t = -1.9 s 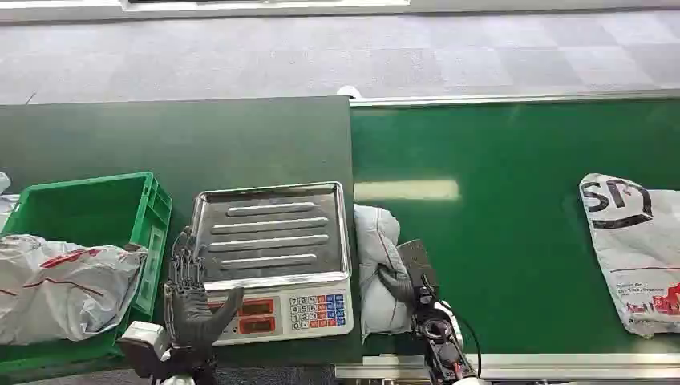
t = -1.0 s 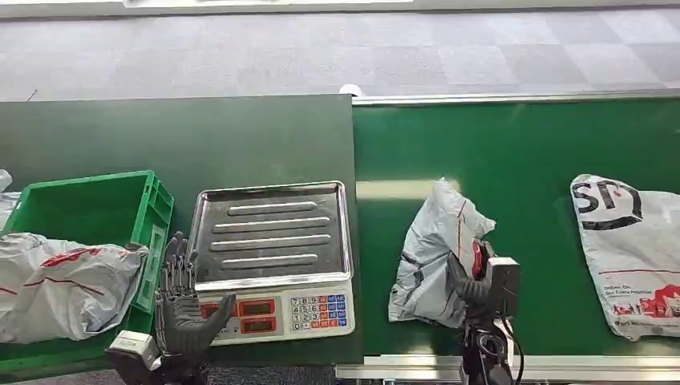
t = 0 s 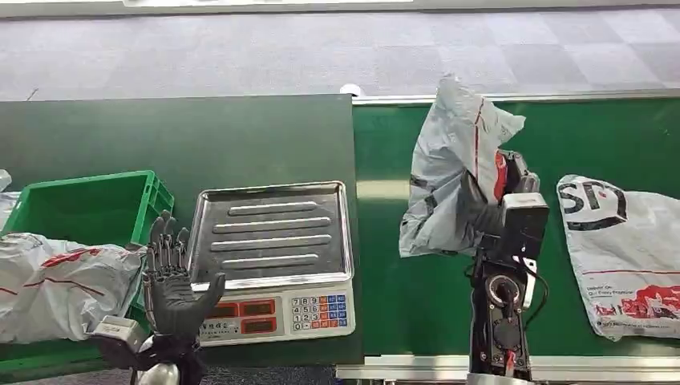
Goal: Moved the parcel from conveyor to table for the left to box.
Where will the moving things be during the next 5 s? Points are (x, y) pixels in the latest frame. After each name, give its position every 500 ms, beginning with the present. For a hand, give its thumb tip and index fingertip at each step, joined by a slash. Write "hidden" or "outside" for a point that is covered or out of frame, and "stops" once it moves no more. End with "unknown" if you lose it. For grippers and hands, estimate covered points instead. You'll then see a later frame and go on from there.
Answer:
crumpled grey parcel with red print: (460, 172) (457, 162) (321, 204) (286, 232) (273, 242) (281, 241) (288, 238) (286, 233) (284, 229) (269, 224) (235, 218)
flat white parcel with SF logo: (634, 261) (627, 261) (619, 261) (612, 261) (604, 261) (597, 261) (590, 261) (584, 261) (578, 261) (571, 261) (565, 261)
left robot hand: (221, 275)/(186, 230) (214, 270)/(175, 224) (211, 261)/(173, 216) (211, 258)/(172, 216) (212, 257)/(173, 217) (216, 261)/(172, 221) (224, 256)/(179, 218) (235, 236)/(199, 200) (246, 215)/(219, 181) (236, 202)/(213, 170) (194, 202)/(171, 169)
right robot hand: (465, 174)/(499, 152) (463, 153)/(503, 130) (317, 179)/(340, 152) (271, 211)/(293, 177) (254, 230)/(279, 176) (278, 212)/(312, 146) (312, 192)/(360, 126) (339, 199)/(406, 130) (367, 206)/(451, 134) (389, 213)/(481, 141) (404, 219)/(488, 152)

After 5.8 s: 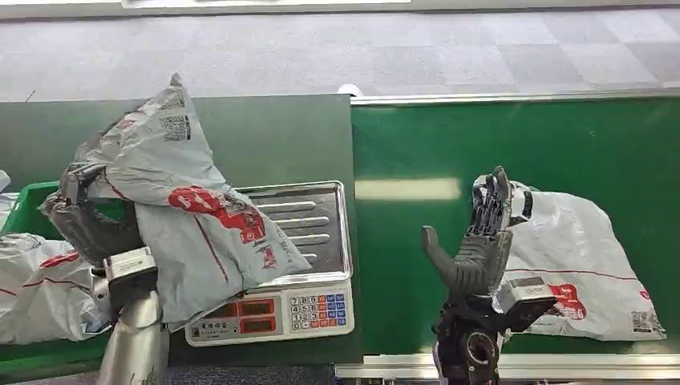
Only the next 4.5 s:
crumpled grey parcel with red print: (181, 207) (103, 203) (68, 218) (45, 230) (33, 239) (40, 239) (47, 236) (53, 229) (58, 213) (66, 183)
flat white parcel with SF logo: (555, 262) (548, 262) (539, 262) (531, 262) (523, 262) (515, 262) (507, 262) (499, 262) (490, 261) (480, 261)
left robot hand: (127, 202)/(102, 168) (53, 197)/(23, 173) (23, 197)/(2, 183) outside outside outside (15, 249)/(0, 212) (23, 242)/(5, 191) (29, 234)/(13, 173) outside
right robot hand: (427, 229)/(499, 169) (426, 261)/(471, 219) (415, 278)/(452, 245) (412, 280)/(448, 250) stops

